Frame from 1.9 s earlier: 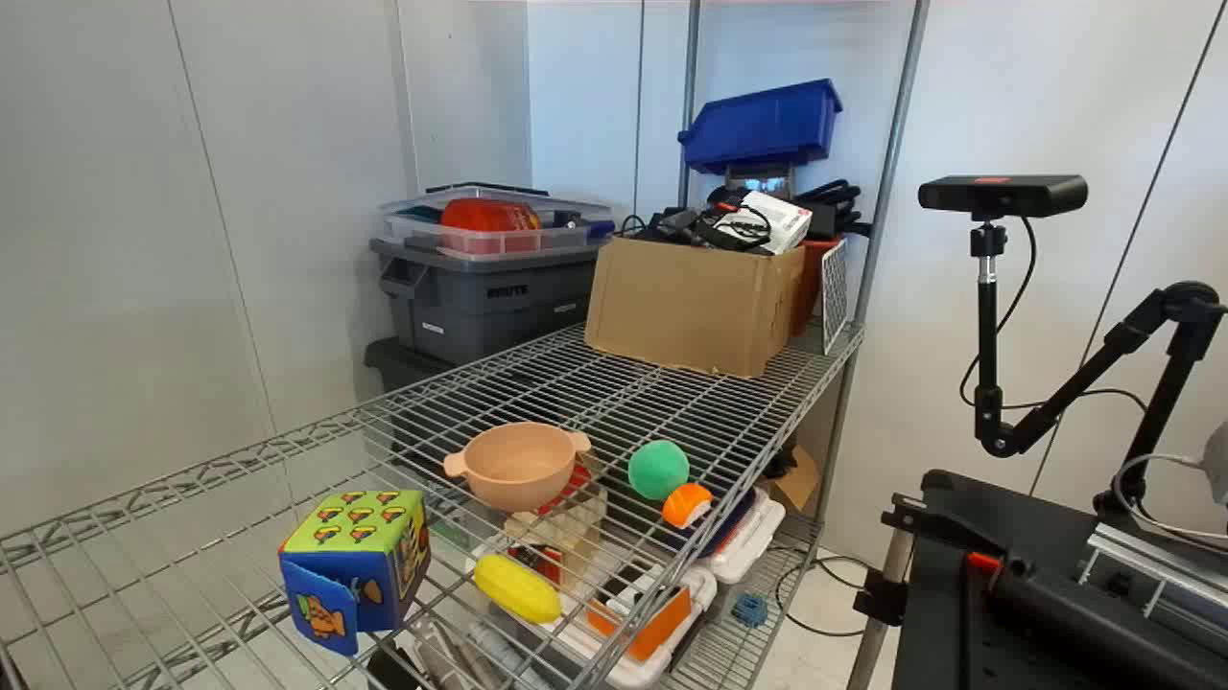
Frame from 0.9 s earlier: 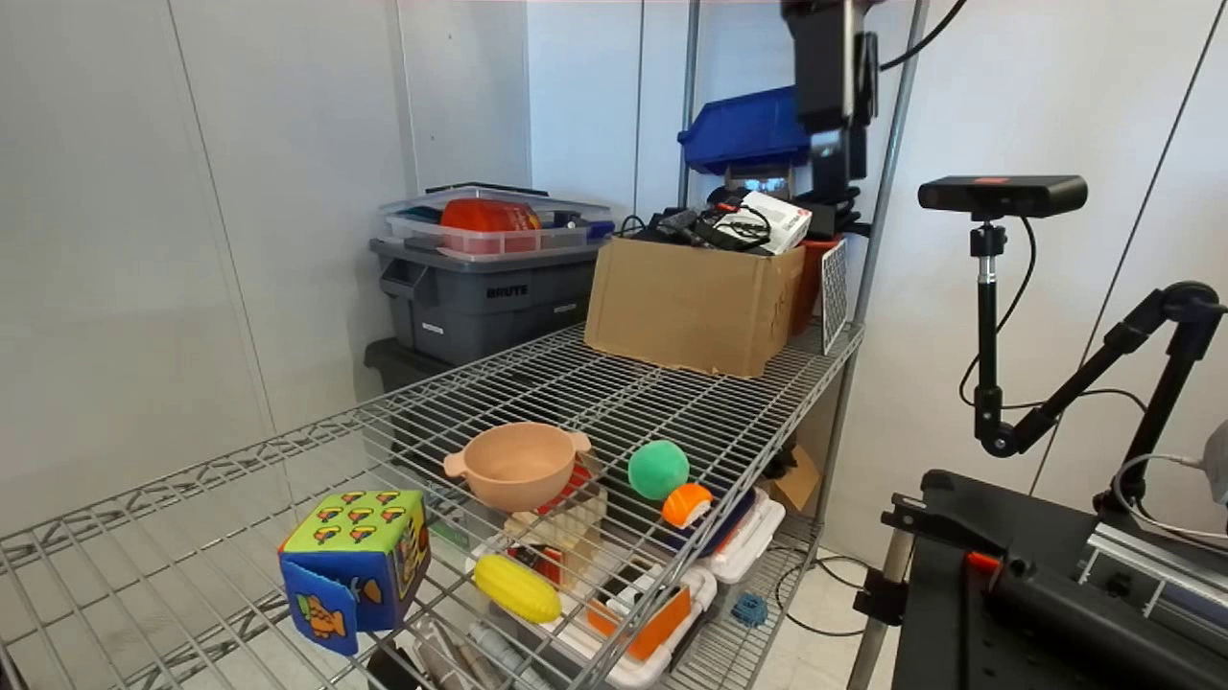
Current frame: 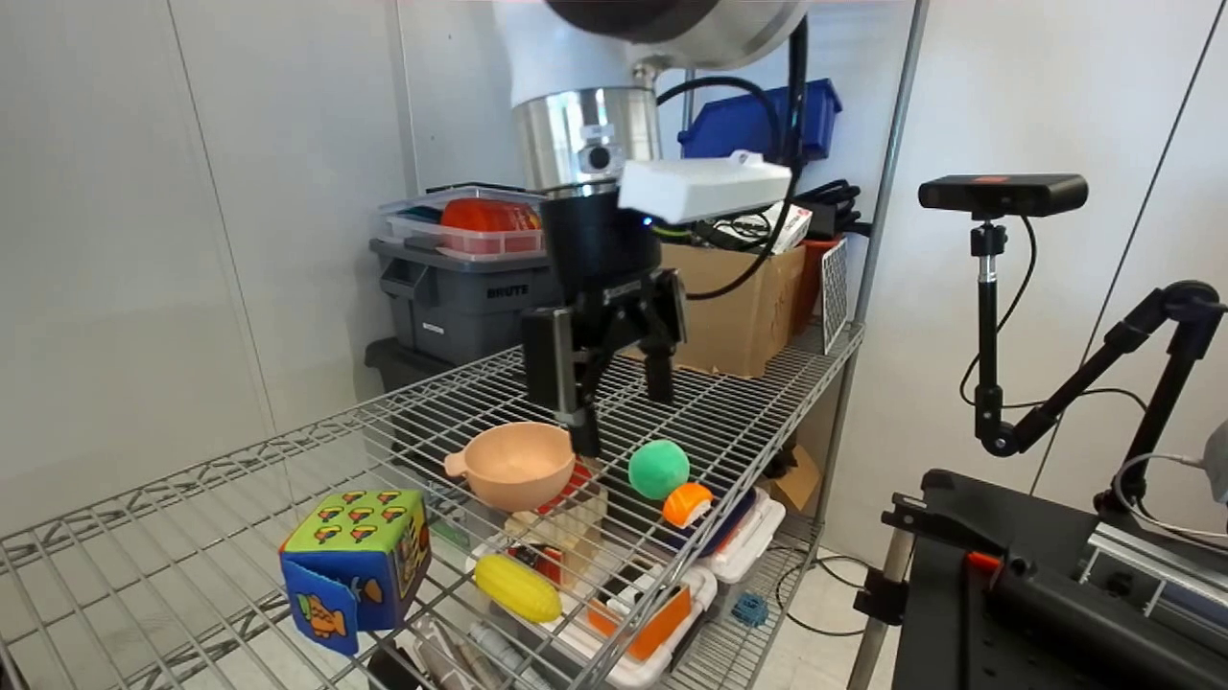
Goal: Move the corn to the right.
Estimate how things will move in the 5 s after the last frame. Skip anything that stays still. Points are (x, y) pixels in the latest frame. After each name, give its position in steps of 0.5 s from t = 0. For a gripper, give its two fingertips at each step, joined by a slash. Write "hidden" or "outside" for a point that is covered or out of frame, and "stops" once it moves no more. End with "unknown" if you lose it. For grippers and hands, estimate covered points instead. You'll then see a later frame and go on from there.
colorful fabric cube: (357, 564) (354, 563) (315, 556) stops
gripper: (664, 398)/(598, 447) (526, 465)/(435, 515) (524, 540)/(443, 598) (517, 559)/(434, 620) (518, 559)/(452, 608) (519, 559)/(453, 607) (632, 606)/(569, 677) (676, 527)/(598, 606) (617, 444)/(535, 493) (619, 501)/(542, 559) (588, 527)/(506, 594)

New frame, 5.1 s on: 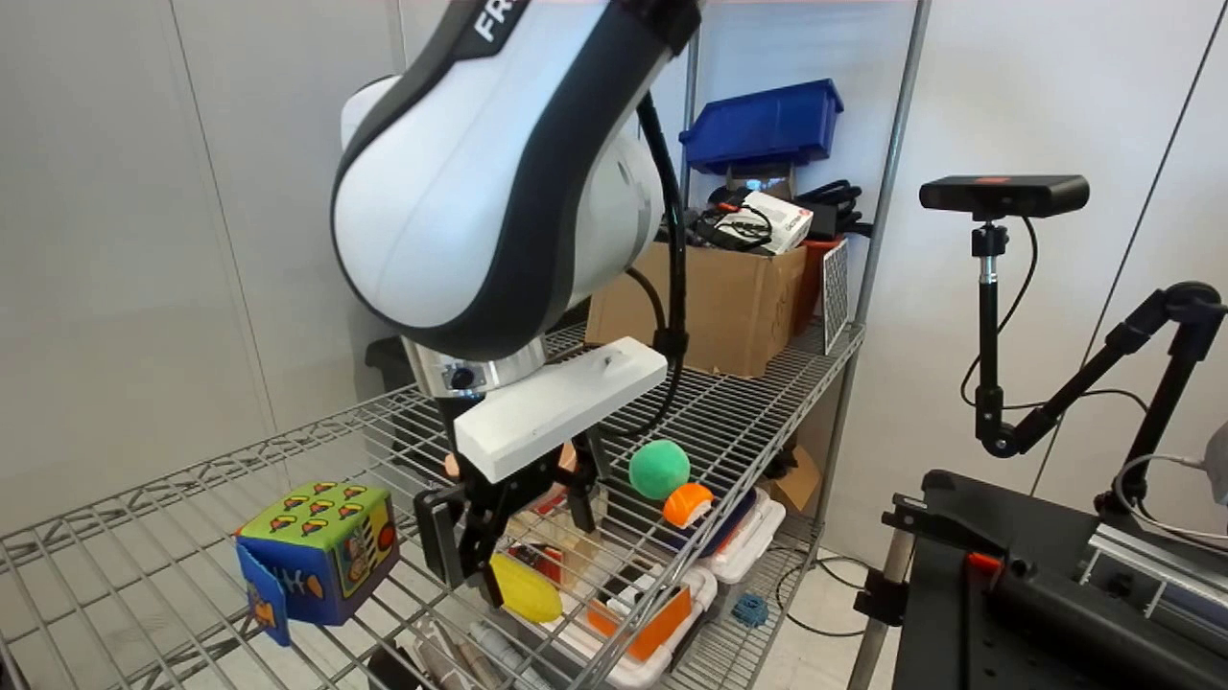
yellow toy corn: (516, 586) (516, 586) (519, 583) (517, 568) (530, 461) (561, 295) (587, 235) (606, 244) (611, 300) (630, 345) (643, 384)
gripper: (582, 527)/(500, 594) (572, 528)/(492, 593) (550, 556)/(499, 599) (529, 565)/(499, 589) (538, 482)/(507, 502) (571, 285)/(539, 290) (614, 206)/(585, 203) (622, 253)/(596, 250) (627, 311)/(603, 310) (651, 348)/(629, 349) (665, 375)/(644, 377)

